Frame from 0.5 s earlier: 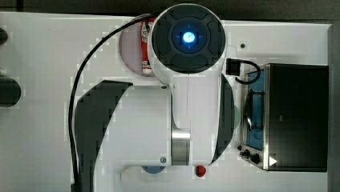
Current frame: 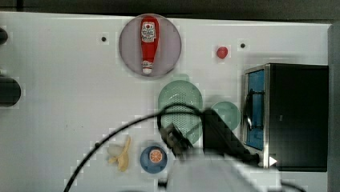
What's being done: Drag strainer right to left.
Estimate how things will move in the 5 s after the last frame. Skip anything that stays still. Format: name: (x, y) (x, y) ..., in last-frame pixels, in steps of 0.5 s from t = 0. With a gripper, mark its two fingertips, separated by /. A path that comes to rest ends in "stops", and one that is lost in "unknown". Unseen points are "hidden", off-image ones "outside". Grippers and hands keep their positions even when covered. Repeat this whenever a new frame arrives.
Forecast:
green oval strainer: (180, 112) (180, 112) (180, 112) (179, 111) (177, 111) (173, 110) (159, 110) (143, 111) (121, 112) (108, 110) (93, 110)
gripper: (204, 173)/(177, 138) (206, 148)/(183, 117) (188, 139)/(177, 115) (180, 124)/(175, 101) (174, 130)/(171, 110) (166, 131)/(164, 110) (156, 129)/(154, 108) (129, 131)/(128, 110) (113, 130)/(113, 110) (99, 126)/(100, 105) (83, 126)/(83, 105)

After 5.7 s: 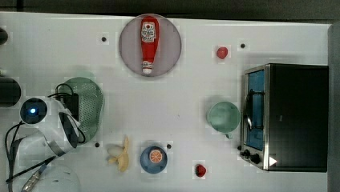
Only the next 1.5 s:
green oval strainer: (81, 109) (74, 109) stops
gripper: (69, 126)/(69, 104) (65, 127)/(63, 105) (83, 119)/(74, 96) (157, 91)/(138, 57)

